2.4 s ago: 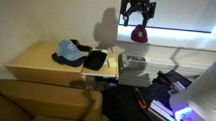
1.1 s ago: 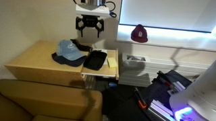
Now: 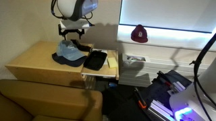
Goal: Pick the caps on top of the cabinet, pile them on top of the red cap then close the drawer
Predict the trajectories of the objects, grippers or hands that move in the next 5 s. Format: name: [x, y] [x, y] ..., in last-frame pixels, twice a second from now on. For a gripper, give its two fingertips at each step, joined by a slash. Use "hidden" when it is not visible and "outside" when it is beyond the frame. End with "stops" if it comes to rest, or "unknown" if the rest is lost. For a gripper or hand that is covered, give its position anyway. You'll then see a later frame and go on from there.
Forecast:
light blue cap: [69, 50] [69, 50] [69, 50] [69, 49] [70, 45] [72, 36] [86, 23] [94, 22] [86, 30] [93, 30] [111, 32]
gripper: [79, 38]/[66, 39] [78, 40]/[66, 42] [78, 46]/[67, 47] [73, 47]/[66, 47] [71, 44]/[70, 44] [72, 29]/[71, 29] [87, 13]/[86, 13] [105, 13]/[104, 13] [91, 24]/[90, 23] [94, 29]/[93, 29] [111, 33]/[111, 33]

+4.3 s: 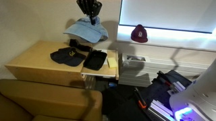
light blue cap: [87, 30] [105, 32] [122, 31] [133, 26] [142, 19] [150, 11] [152, 7] [152, 4] [151, 4] [146, 10] [140, 31]
gripper: [93, 24]/[92, 23] [103, 35]/[103, 35] [127, 27]/[127, 26] [134, 23]/[134, 23] [143, 17]/[143, 16] [156, 4]/[155, 4] [153, 2]/[153, 2] outside outside outside [155, 1]/outside

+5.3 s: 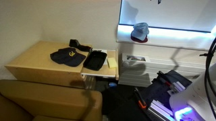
gripper: [159, 2]/outside [158, 3]/[149, 1] [151, 10]/[141, 8] [131, 28]/[121, 28] [121, 26]/[112, 26] [114, 31]/[105, 31] [85, 42]/[75, 44] [77, 46]/[65, 50] [75, 51]/[65, 56] [72, 53]/[65, 57] [72, 55]/[70, 56]

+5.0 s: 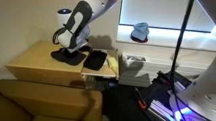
navy cap with yellow logo: [69, 56] [73, 51] [75, 37] [87, 20] [98, 15] [106, 22] [112, 32] [112, 66] [111, 69] [116, 67] [122, 68]
gripper: [72, 55]/[70, 56] [72, 48]/[72, 48] [74, 32]/[73, 32] [82, 9]/[81, 9] [96, 2]/[95, 2] [99, 4]/[98, 4] [113, 19]/[112, 19] [115, 51]/[114, 51] [114, 52]/[114, 52] [118, 58]/[118, 58] [127, 63]/[127, 62]

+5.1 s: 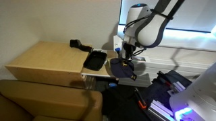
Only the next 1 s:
navy cap with yellow logo: [123, 69] [126, 42] [121, 23]
gripper: [126, 63]/[126, 62] [129, 39]/[129, 38] [121, 8]/[121, 7]

